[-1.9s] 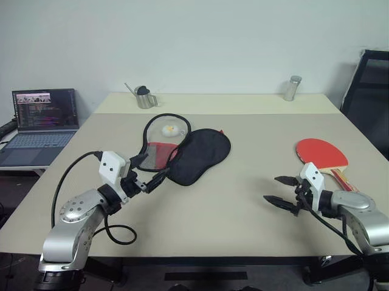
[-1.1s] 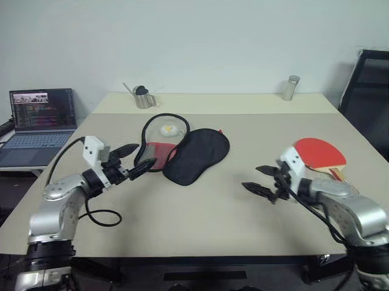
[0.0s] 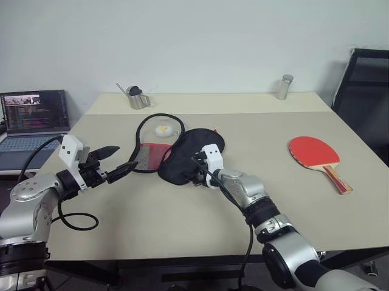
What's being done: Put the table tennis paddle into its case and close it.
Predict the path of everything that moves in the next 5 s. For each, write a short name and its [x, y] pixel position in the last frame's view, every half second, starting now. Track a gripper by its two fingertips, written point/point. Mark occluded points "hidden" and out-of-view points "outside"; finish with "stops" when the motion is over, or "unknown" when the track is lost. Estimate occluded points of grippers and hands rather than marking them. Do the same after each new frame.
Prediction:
red table tennis paddle: [317, 158] [317, 158] [317, 158] [317, 158] [317, 158] [317, 158] [315, 157] [314, 156] [309, 157] [302, 158] [298, 158]
red and black paddle case: [176, 150] [176, 149] [195, 151] [214, 158] [219, 160] stops
white plush zipper charm: [163, 131] [163, 131] [169, 131] [182, 136] stops
left gripper: [120, 147]/[139, 162] [131, 146]/[149, 162] [154, 144]/[169, 162] [171, 144]/[184, 164] [175, 144]/[187, 164] [182, 143]/[193, 164] [191, 141]/[201, 162] [195, 140]/[205, 162] [192, 140]/[203, 161] stops
right gripper: [192, 161]/[183, 175] [195, 167]/[192, 171] [223, 169]/[221, 171] [254, 170]/[253, 172] [266, 164]/[263, 168] [291, 150]/[281, 160] [324, 151]/[311, 166] [327, 161]/[314, 174] [317, 162]/[304, 174] [308, 164]/[292, 174] [305, 166]/[292, 170]

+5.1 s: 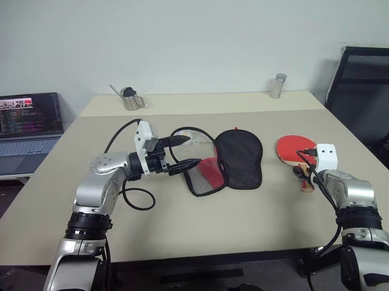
red table tennis paddle: [298, 158] [295, 156] [264, 142] [237, 143] [237, 152] [236, 152] [238, 152] stops
red and black paddle case: [218, 160] [218, 160] [218, 160] [218, 160] [218, 160] [218, 160] [218, 160] [219, 159] [220, 159] [226, 156] [242, 152]
left gripper: [190, 138]/[202, 160] [181, 139]/[193, 161] [173, 140]/[185, 161] [170, 140]/[183, 161] [170, 139]/[183, 161] [170, 139]/[183, 160] [162, 146]/[176, 165] [169, 152]/[181, 168] [180, 156]/[190, 170] [198, 153]/[207, 166] [236, 142]/[247, 159]
right gripper: [305, 166]/[293, 169] [305, 168]/[295, 170] [275, 157]/[265, 159] [248, 159]/[238, 160] [246, 166]/[236, 168] [249, 165]/[232, 168] [242, 138]/[225, 150] [250, 136]/[233, 152] [255, 137]/[241, 157] [265, 137]/[252, 161] [281, 133]/[266, 157]

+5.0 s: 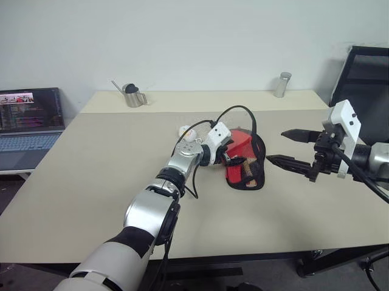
red table tennis paddle: [240, 152] [240, 152] [240, 152] [239, 152] [237, 152] [235, 152] [229, 152] [210, 159] [211, 176] [210, 189] [209, 198]
red and black paddle case: [242, 152] [242, 153] [241, 155] [240, 155] [238, 155] [236, 155] [230, 155] [212, 162] [212, 181] [212, 195] [210, 203]
white plush zipper charm: [188, 134] [188, 134] [187, 134] [186, 134] [185, 134] [183, 135] [177, 135] [174, 136] [183, 143] [183, 147] [181, 150]
left gripper: [236, 142]/[247, 159] [241, 149]/[251, 165] [232, 150]/[242, 164] [199, 128]/[212, 142] [179, 119]/[193, 133] [174, 118]/[190, 132] [169, 121]/[185, 135] [154, 153]/[165, 170] [160, 168]/[168, 186] [162, 172]/[170, 192] [164, 178]/[169, 199]
right gripper: [281, 133]/[266, 157] [282, 138]/[265, 159] [280, 141]/[261, 160] [275, 142]/[256, 156] [267, 145]/[250, 157] [258, 153]/[245, 163] [243, 161]/[240, 164] [221, 170]/[219, 173] [225, 188]/[222, 190] [224, 201]/[222, 203] [220, 211]/[218, 214]

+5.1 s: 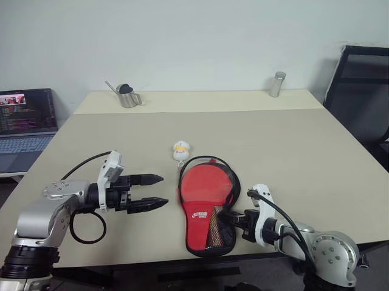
white plush zipper charm: [181, 151] [180, 152] [180, 152] [180, 152] [182, 152] [182, 152] [179, 151] [178, 151] [180, 147] [193, 141] [215, 142]
left gripper: [164, 179]/[169, 201] [163, 182]/[167, 208] [161, 177]/[166, 201] [148, 154]/[161, 171] [148, 147]/[163, 162] [168, 145]/[182, 155] [179, 154]/[189, 163] [180, 156]/[182, 159] [180, 153]/[183, 155] [191, 147]/[193, 149] [211, 147]/[213, 149]
right gripper: [219, 213]/[217, 216] [219, 215]/[217, 217] [234, 198]/[214, 210] [209, 179]/[194, 198] [211, 192]/[198, 209] [205, 192]/[191, 208] [203, 191]/[189, 206] [202, 187]/[189, 201] [203, 186]/[190, 199] [206, 186]/[193, 200] [209, 188]/[195, 202]

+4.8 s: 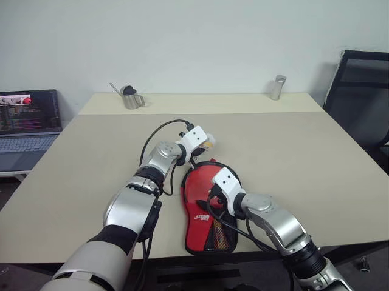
white plush zipper charm: [207, 142] [227, 142] [258, 156] [270, 169] [266, 174] stops
left gripper: [204, 147]/[205, 150] [223, 146]/[224, 148] [252, 158]/[252, 162] [265, 170]/[266, 179] [262, 165]/[264, 179] [258, 159]/[260, 175] [266, 149]/[269, 167] [240, 132]/[249, 143] [217, 119]/[230, 122] [194, 119]/[207, 124] [191, 141]/[199, 154]
right gripper: [208, 187]/[195, 201] [209, 188]/[196, 202] [209, 188]/[196, 203] [209, 189]/[196, 203] [206, 186]/[193, 200] [203, 183]/[191, 198] [211, 180]/[199, 195] [195, 186]/[184, 209] [179, 191]/[168, 222] [198, 187]/[190, 217] [219, 180]/[214, 210]

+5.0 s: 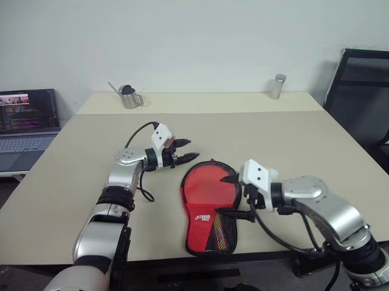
red table tennis paddle: [210, 200] [210, 200] [210, 200] [210, 200] [210, 200] [212, 201] [216, 203] [222, 205] [225, 206] [224, 207] [221, 206]
red and black paddle case: [210, 206] [210, 206] [210, 206] [210, 206] [211, 206] [212, 207] [216, 208] [222, 211] [225, 213] [224, 213] [221, 212]
white plush zipper charm: [265, 174] [265, 174] [265, 173] [264, 174] [265, 175] [271, 190] [278, 225] [283, 256] [279, 283] [262, 284] [244, 268]
left gripper: [191, 141]/[199, 154] [202, 154]/[207, 170] [212, 164]/[216, 182] [221, 169]/[224, 186] [224, 175]/[227, 192] [227, 176]/[230, 193] [230, 179]/[233, 196] [236, 182]/[239, 199] [240, 184]/[243, 200] [239, 182]/[242, 199] [228, 173]/[232, 189]
right gripper: [219, 180]/[214, 210] [247, 169]/[242, 195] [263, 163]/[258, 186] [262, 165]/[256, 185] [262, 174]/[260, 179] [272, 187]/[270, 193] [281, 222]/[278, 231] [286, 252]/[283, 264] [284, 279]/[282, 286] [269, 261]/[270, 288] [273, 193]/[266, 219]

